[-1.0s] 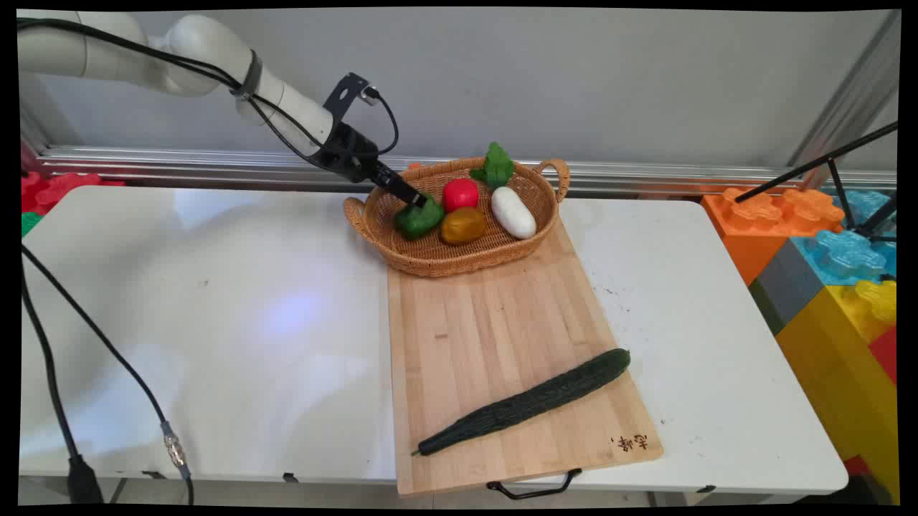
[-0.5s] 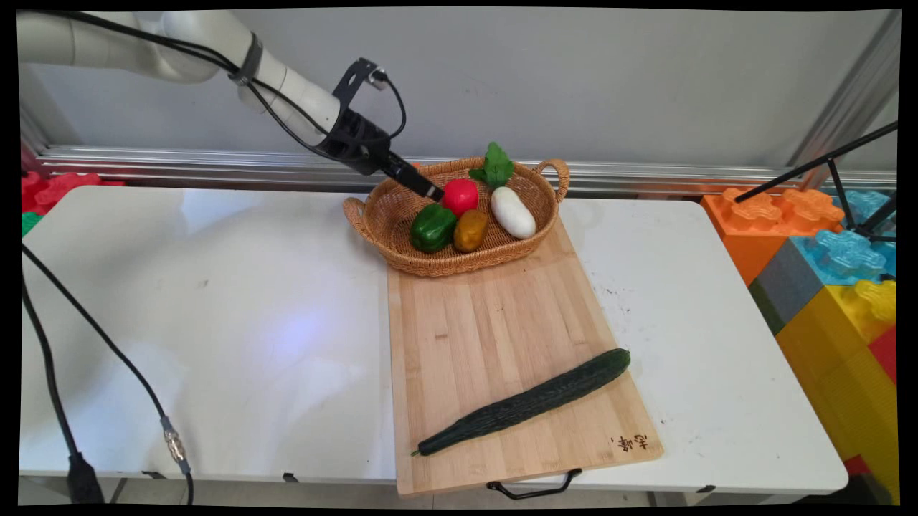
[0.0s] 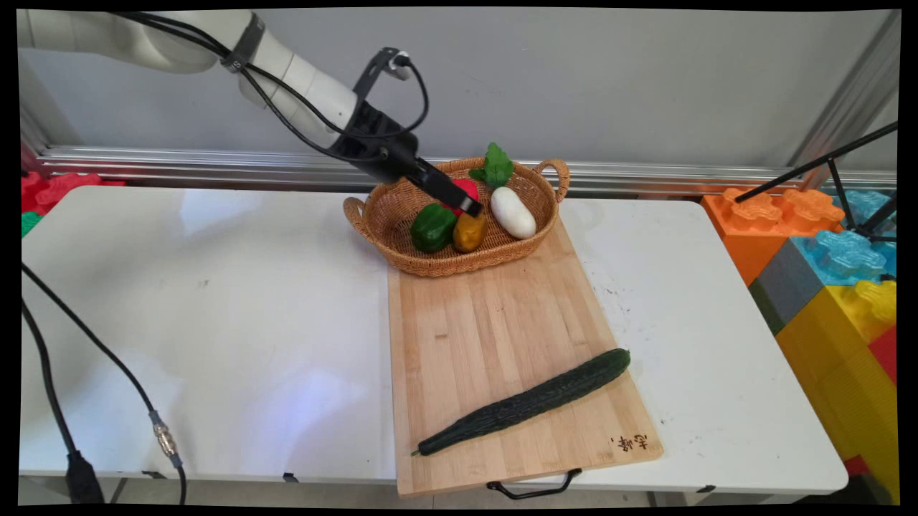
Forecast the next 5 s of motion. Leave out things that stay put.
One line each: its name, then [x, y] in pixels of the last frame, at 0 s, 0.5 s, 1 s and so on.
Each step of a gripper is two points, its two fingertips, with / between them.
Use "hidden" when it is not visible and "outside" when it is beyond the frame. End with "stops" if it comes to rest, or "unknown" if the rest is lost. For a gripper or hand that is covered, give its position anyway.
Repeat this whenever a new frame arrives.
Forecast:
long green cucumber: [532, 400] [532, 400] [532, 400] [532, 400] [528, 397] [524, 394] [531, 371] [532, 302] [508, 215] [493, 204] [493, 225]
black robot gripper: [475, 215]/[480, 206] [515, 280]/[522, 270] [530, 363]/[540, 352] [544, 404]/[552, 390] [542, 404]/[544, 388] [540, 404]/[536, 387] [547, 383]/[538, 364] [542, 314]/[535, 296] [511, 228]/[507, 211] [493, 215]/[490, 198] [491, 234]/[488, 215]

